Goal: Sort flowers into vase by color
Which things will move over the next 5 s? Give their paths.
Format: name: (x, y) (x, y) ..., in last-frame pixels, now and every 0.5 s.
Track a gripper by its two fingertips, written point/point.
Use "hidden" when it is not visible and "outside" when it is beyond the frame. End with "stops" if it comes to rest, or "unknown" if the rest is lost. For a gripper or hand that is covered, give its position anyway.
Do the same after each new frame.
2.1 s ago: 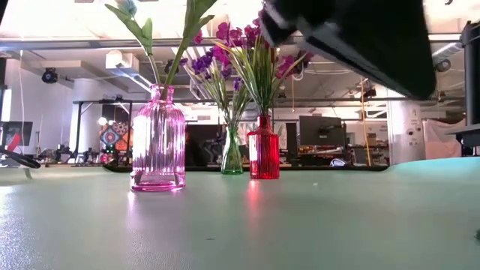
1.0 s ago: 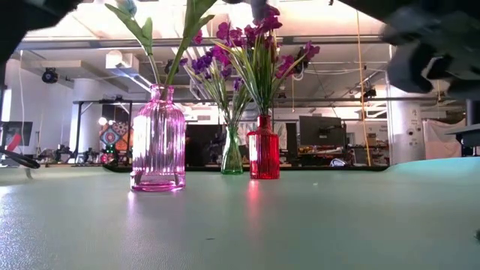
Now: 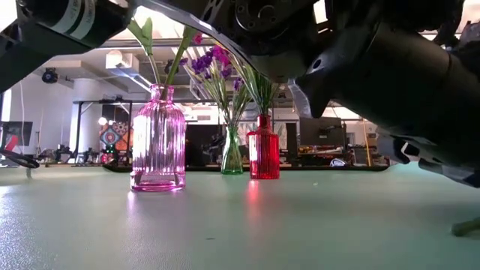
purple flower bunch: (468, 227) (427, 202) (416, 187) hidden hidden hidden hidden hidden hidden hidden hidden

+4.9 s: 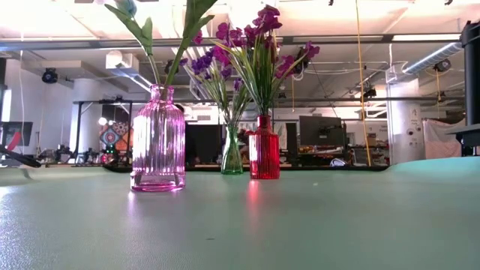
purple flower bunch: hidden hidden hidden hidden hidden hidden hidden (240, 26) (239, 49) (239, 56) (239, 59)
robot's left gripper: outside outside outside outside outside outside outside (162, 2)/outside (162, 3)/(163, 0) (161, 6)/(162, 3) (160, 7)/(161, 4)
robot's right gripper: outside outside outside outside outside outside (246, 2)/(246, 3) (237, 22)/(237, 22) (235, 43)/(235, 43) (234, 45)/(235, 46) (234, 52)/(234, 53)

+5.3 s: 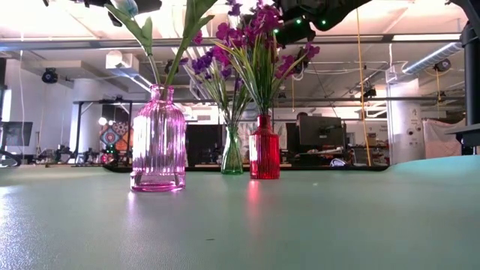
purple flower bunch: (239, 62) (239, 63) (239, 63) (239, 65) (238, 73) (235, 79) (231, 97) (230, 102) stops
robot's left gripper: (160, 7)/(161, 4) (160, 7)/(161, 4) (160, 7)/(161, 4) (160, 7)/(161, 4) (160, 7)/(161, 4) (160, 7)/(161, 4) (160, 7)/(161, 4) (161, 8)/(163, 5) (163, 9)/(164, 7) outside outside
robot's right gripper: (234, 55)/(234, 55) (235, 57)/(235, 57) (235, 57)/(235, 58) (235, 58)/(235, 58) (233, 64)/(233, 65) (231, 67)/(232, 69) (230, 68)/(234, 73) (236, 54)/(241, 61) (247, 27)/(253, 38) outside outside

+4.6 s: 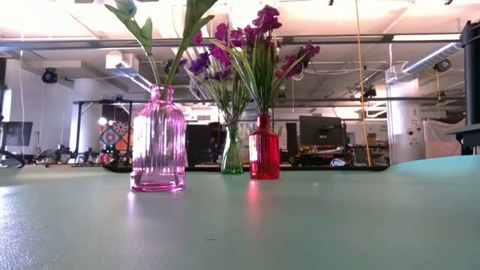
robot's left gripper: outside outside outside outside (77, 11)/(75, 10) (77, 8)/(77, 8) (94, 53)/(94, 53) (93, 60)/(93, 60) stops
robot's right gripper: outside outside outside outside outside/(338, 20) outside/(353, 19) (389, 28)/(370, 41) (388, 47)/(368, 58) stops

